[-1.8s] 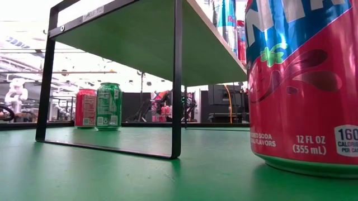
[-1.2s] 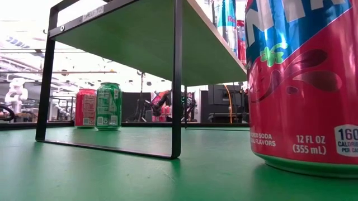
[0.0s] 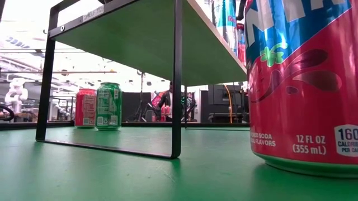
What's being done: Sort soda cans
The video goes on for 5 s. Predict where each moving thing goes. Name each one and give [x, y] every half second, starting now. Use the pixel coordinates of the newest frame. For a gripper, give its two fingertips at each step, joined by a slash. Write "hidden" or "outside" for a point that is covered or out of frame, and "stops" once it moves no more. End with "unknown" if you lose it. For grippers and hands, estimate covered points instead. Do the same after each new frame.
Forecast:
black robot gripper: [238, 20]/[251, 21] [244, 12]/[254, 15] outside outside outside outside [215, 24]/[226, 22] [214, 26]/[225, 25] stops

